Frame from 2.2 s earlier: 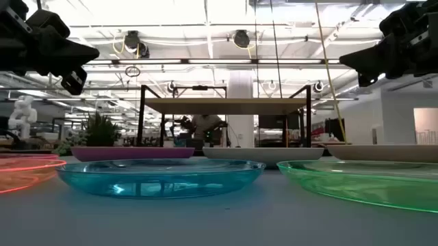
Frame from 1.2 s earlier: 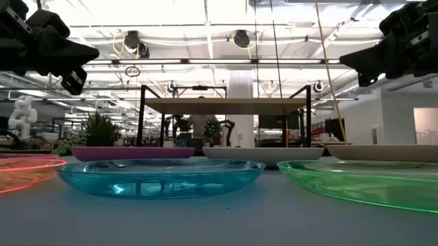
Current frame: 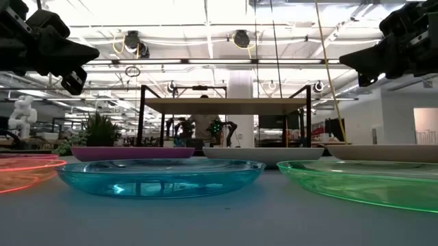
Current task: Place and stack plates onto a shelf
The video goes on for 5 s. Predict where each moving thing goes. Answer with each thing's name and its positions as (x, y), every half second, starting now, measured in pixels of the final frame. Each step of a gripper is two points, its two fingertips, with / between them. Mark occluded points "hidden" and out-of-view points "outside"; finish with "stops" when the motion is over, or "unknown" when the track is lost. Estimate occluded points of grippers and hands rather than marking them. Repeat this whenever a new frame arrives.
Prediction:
robot's left gripper: (96, 53)/(96, 52) (96, 53)/(96, 52) (96, 53)/(96, 52) (96, 53)/(96, 53) (97, 51)/(97, 51) outside outside outside outside outside outside
robot's right gripper: (340, 62)/(340, 62) (339, 54)/(339, 54) (333, 39)/(333, 39) (316, 21)/(316, 21) (310, 41)/(310, 41) outside (313, 8)/(313, 8) (354, 64)/(354, 64) (406, 110)/(403, 113) (424, 88)/(416, 102) outside

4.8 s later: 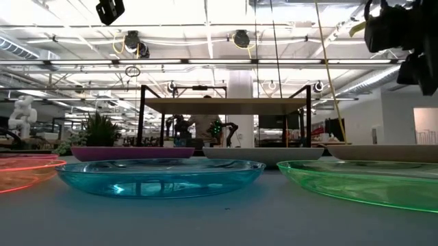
beige plate: (390, 154) (390, 154) (390, 154) (390, 154) (387, 154) (378, 122) (367, 63) (358, 18) (329, 10) (295, 9) (261, 8)
robot's right gripper: outside/(429, 87) (425, 13)/(411, 36) (428, 88)/(404, 97) (430, 135)/(410, 138) (415, 151)/(413, 151) (399, 99)/(399, 99) (373, 14)/(373, 14) outside outside outside outside

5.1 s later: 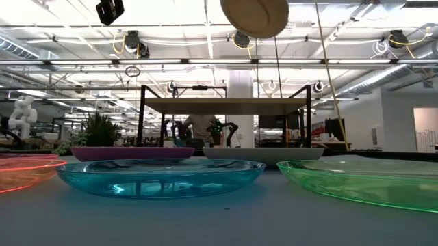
beige plate: (255, 8) (237, 19) (230, 41) (237, 62) (250, 81) (258, 93) stops
robot's left gripper: outside outside outside outside outside outside outside outside outside (85, 9)/outside (11, 44)/(23, 30)
robot's right gripper: outside (233, 2)/(233, 2) (227, 23)/(227, 23) (238, 61)/(238, 61) (254, 89)/(254, 89) (260, 91)/(260, 91) (260, 91)/(260, 91) (260, 85)/(261, 85) (256, 62)/(259, 64) (262, 20)/(265, 27) (266, 5)/(269, 14)

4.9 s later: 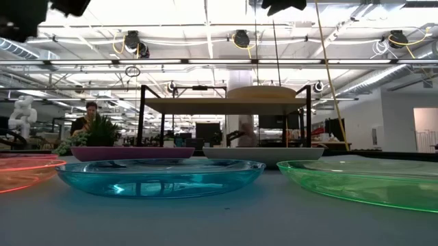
translucent orange plate: (10, 175) (10, 175) (10, 175) (10, 175) (10, 175) (10, 175) (11, 175) (15, 175) (23, 156) (36, 65) (77, 13)
translucent blue plate: (161, 178) (161, 178) (161, 178) (161, 178) (161, 178) (161, 178) (162, 178) (172, 177) (185, 176) stops
robot's left gripper: (28, 37)/(36, 22) outside outside outside outside outside outside outside outside outside outside
robot's right gripper: (265, 8)/(268, 16) (273, 1)/(275, 11) (277, 3)/(277, 12) (279, 6)/(278, 14) (279, 6)/(278, 14) (274, 5)/(273, 13) (269, 6)/(269, 13) stops

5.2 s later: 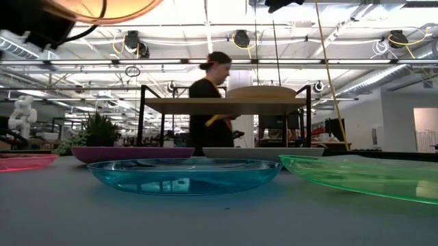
translucent orange plate: (101, 3) (163, 5) (176, 32) (188, 58) (189, 74) (187, 87) (187, 92) (188, 94) stops
robot's left gripper: (33, 1)/outside (139, 26)/(139, 25) (152, 48)/(152, 48) (164, 62)/(164, 62) (166, 83)/(166, 83) (162, 90)/(162, 90) (161, 93)/(165, 91) (161, 93)/(165, 90) (161, 93)/(168, 87) (150, 71)/(157, 64) (143, 62)/(150, 53)
robot's right gripper: (268, 5)/(270, 13) (268, 4)/(271, 13) (269, 3)/(272, 12) (269, 8)/(272, 14) (275, 7)/(279, 13) (278, 4)/(282, 11) (277, 4)/(282, 11) (277, 4)/(281, 11) (277, 4)/(281, 11) outside/(284, 5) (296, 7)/(300, 19)

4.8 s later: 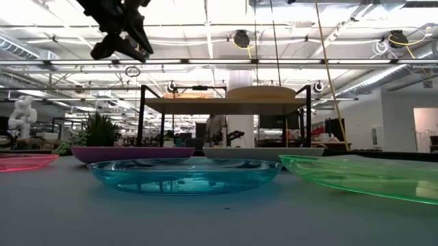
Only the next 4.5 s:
translucent green plate: (385, 179) (385, 179) (385, 179) (385, 179) (385, 179) (385, 180) (385, 180) (380, 178) (373, 176) (367, 174)
robot's left gripper: (146, 61)/(153, 53) (131, 73)/(138, 63) (112, 84)/(119, 74) (103, 73)/(108, 61) (105, 73)/(109, 61) (107, 73)/(112, 61) (109, 73)/(113, 61) (109, 73)/(113, 61) (112, 74)/(117, 62) (117, 66)/(122, 52)
robot's right gripper: outside/(288, 5) (311, 37)/(320, 50) (375, 46)/(377, 64) outside outside outside outside outside outside outside

